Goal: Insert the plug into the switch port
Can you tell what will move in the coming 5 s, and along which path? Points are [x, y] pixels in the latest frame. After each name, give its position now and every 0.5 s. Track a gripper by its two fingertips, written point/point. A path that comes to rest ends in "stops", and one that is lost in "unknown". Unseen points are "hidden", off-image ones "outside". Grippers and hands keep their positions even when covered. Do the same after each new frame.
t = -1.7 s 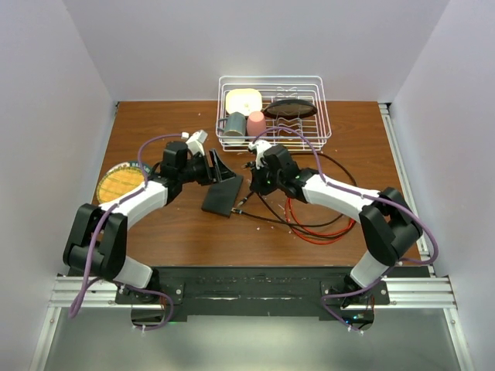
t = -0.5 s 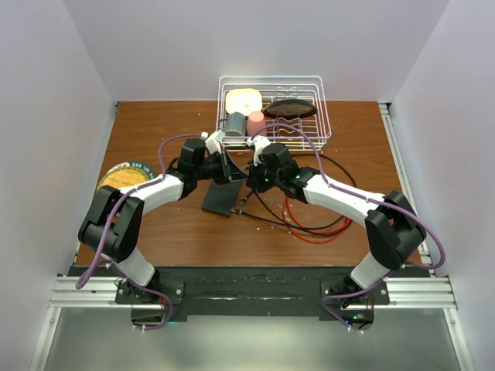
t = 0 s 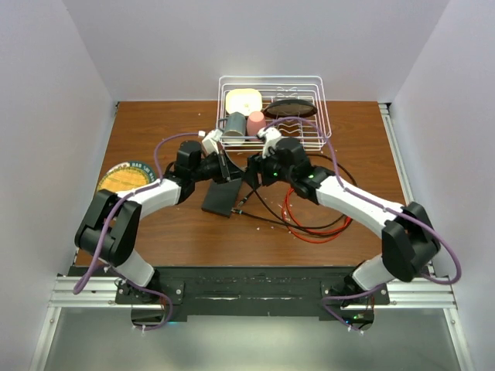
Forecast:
black network cable: [302, 192] [300, 192] [300, 192] [300, 192] [300, 192] [300, 192] [301, 192] [300, 192] [299, 192] [291, 200] [291, 201]
robot's left gripper: [246, 175]/[246, 174] [242, 167]/[243, 167] [243, 166]/[244, 166] [243, 166]/[243, 167] [235, 166]/[244, 168] [210, 165]/[227, 163] [201, 178]/[222, 174] [202, 184]/[222, 180] stops
robot's right gripper: [243, 177]/[257, 170] [246, 176]/[254, 171] [245, 176]/[247, 174] [245, 176]/[246, 175] [248, 175]/[249, 174] [250, 183]/[251, 182] [249, 200]/[250, 199] [248, 209]/[249, 208] [241, 212]/[243, 211] [232, 217]/[233, 216] [233, 216]/[235, 214]

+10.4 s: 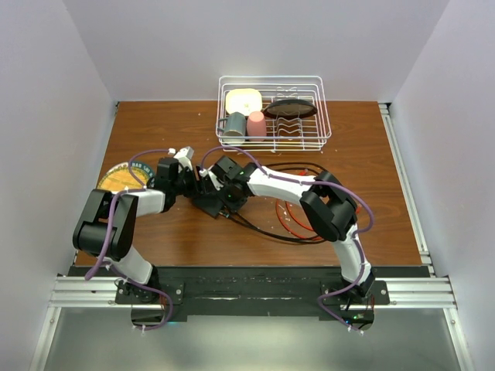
black network switch: [214, 196] [216, 194] [217, 193] [217, 192] [218, 192] [218, 192] [221, 197] [223, 200] stops
robot's left gripper: [206, 191]/[218, 189] [207, 190]/[218, 189] [211, 189]/[221, 189] [212, 189]/[223, 189] [213, 189]/[223, 189] [211, 189]/[226, 187] [208, 194]/[223, 191] [206, 202]/[221, 199] [205, 206]/[219, 202] stops
robot's right gripper: [231, 210]/[233, 209] [232, 208]/[234, 207] [233, 208]/[234, 206] [233, 209]/[234, 207] [234, 208]/[235, 207] [235, 207]/[236, 206] [228, 197]/[236, 189] [250, 160]/[267, 154] [275, 167]/[292, 165] [291, 171]/[303, 172] [294, 177]/[295, 177]

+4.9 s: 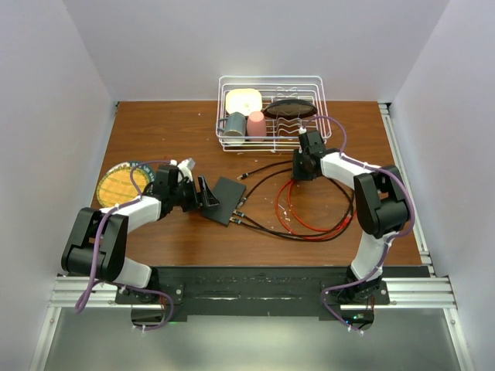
red network cable: [312, 211] [314, 204] [309, 202] [304, 201] stops
robot's left gripper: [204, 206]/[219, 203] [204, 206]/[219, 202] [210, 186]/[222, 183] [225, 170]/[236, 168] [237, 164]/[246, 163] [247, 165]/[247, 165] stops
robot's right gripper: [293, 177]/[297, 178] [295, 174]/[295, 174] [269, 170]/[269, 170] [251, 178]/[251, 178] [248, 181]/[248, 181] [248, 181]/[248, 181] [245, 178]/[253, 174] [244, 180]/[250, 177] [245, 176]/[245, 176] stops

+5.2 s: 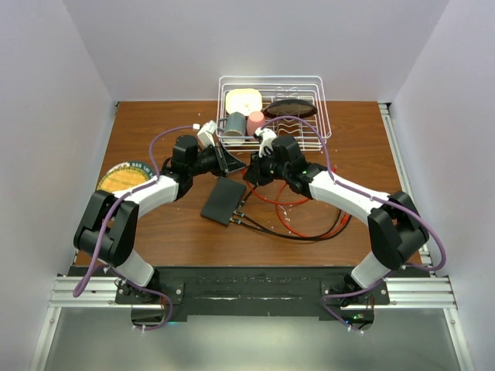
red network cable: [301, 199] [300, 199] [300, 201] [300, 203] [302, 205] [302, 206] [302, 205] [302, 203] [302, 201] [307, 202] [320, 204]
robot's left gripper: [245, 165]/[245, 165] [244, 166]/[244, 166] [242, 167]/[246, 166] [217, 161]/[232, 156] [206, 170]/[224, 166] [198, 182]/[218, 177] [201, 183]/[220, 178] stops
robot's right gripper: [243, 177]/[245, 177] [243, 178]/[243, 178] [243, 178]/[243, 178] [247, 188]/[247, 188] [255, 195]/[255, 195] [258, 195]/[258, 195] [257, 198]/[257, 198] [249, 188]/[249, 188] [249, 187]/[249, 187] [257, 182]/[257, 182] [282, 182]/[282, 182]

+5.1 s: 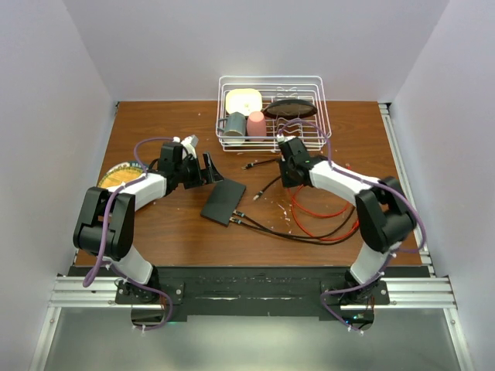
black network cable: [304, 208] [301, 207] [298, 206] [297, 206] [297, 206] [296, 206] [296, 206] [295, 206] [293, 208] [289, 210] [288, 211]
black network cable: [296, 199] [293, 199] [290, 200] [289, 200] [288, 200] [288, 200] [288, 200] [287, 200] [285, 202] [281, 205] [281, 205]
red network cable: [323, 205] [316, 206] [307, 208] [305, 209] [304, 208] [303, 208] [302, 208] [301, 208] [299, 209] [295, 213] [295, 213]
robot's left gripper: [205, 183]/[223, 179] [206, 183]/[223, 179] [207, 183]/[224, 179] [212, 190]/[223, 187] stops
robot's right gripper: [286, 182]/[286, 182] [268, 190]/[268, 190] [262, 212]/[262, 212] [256, 214]/[256, 214] [252, 211]/[252, 211] [250, 213]/[250, 213] [249, 214]/[249, 214] [249, 212]/[249, 212] [245, 215]/[245, 215] stops

